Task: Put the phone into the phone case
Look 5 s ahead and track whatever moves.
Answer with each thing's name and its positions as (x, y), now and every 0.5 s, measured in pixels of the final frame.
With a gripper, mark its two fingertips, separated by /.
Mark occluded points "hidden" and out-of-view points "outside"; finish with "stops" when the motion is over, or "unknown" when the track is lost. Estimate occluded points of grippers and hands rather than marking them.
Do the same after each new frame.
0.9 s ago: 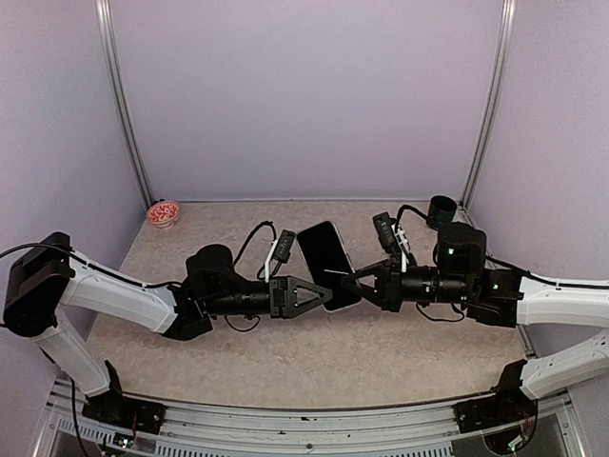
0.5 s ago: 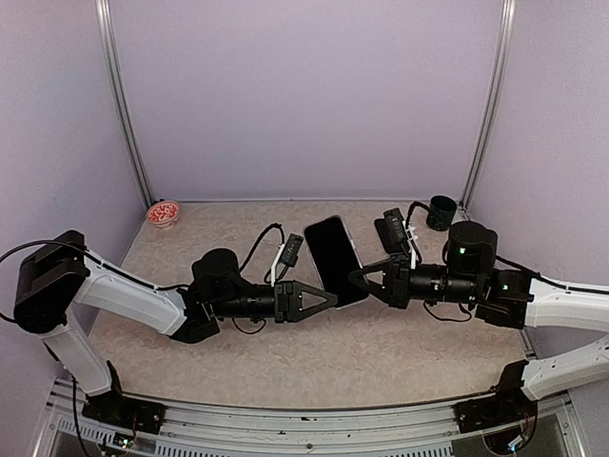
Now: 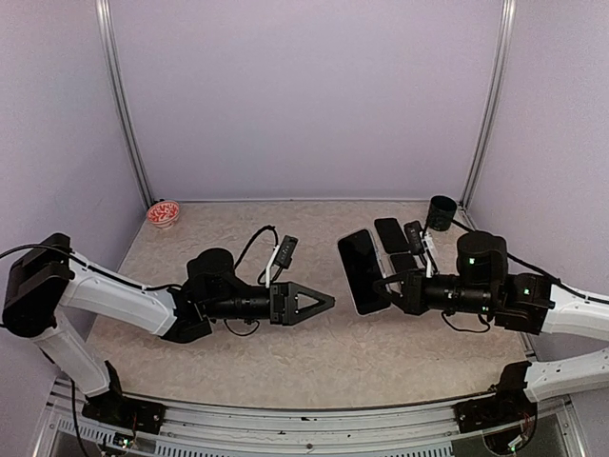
black phone in clear case: (364, 271) (402, 302) (415, 317) (419, 322) (423, 321) (426, 326) stops
robot's left gripper: (326, 300)/(333, 302) (317, 297)/(327, 299) (308, 303)/(318, 304) (303, 298)/(312, 299) (302, 296)/(310, 298) (297, 297)/(303, 299) (297, 296)/(302, 298) (296, 294)/(300, 296) (294, 297)/(299, 299) stops
robot's right gripper: (375, 285)/(378, 284) (410, 319)/(413, 319) (427, 325)/(429, 326) (425, 326)/(428, 327) (428, 325)/(433, 326) (433, 329)/(444, 332) (428, 325)/(454, 333) (419, 321)/(453, 330) (409, 318)/(444, 324) (411, 322)/(440, 323) (408, 323)/(437, 318)

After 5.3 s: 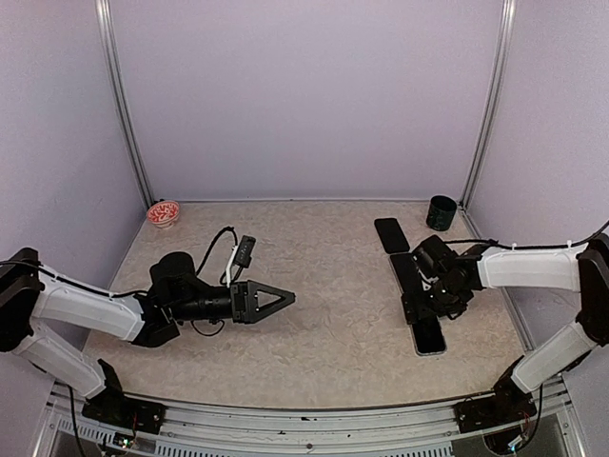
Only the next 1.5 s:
robot's left gripper: (287, 295)/(293, 297) (185, 229)/(211, 219) (85, 258)/(118, 238) (77, 260)/(111, 242)
robot's right gripper: (406, 315)/(442, 308) (463, 247)/(501, 252) (503, 248)/(538, 260) (507, 251)/(542, 266)

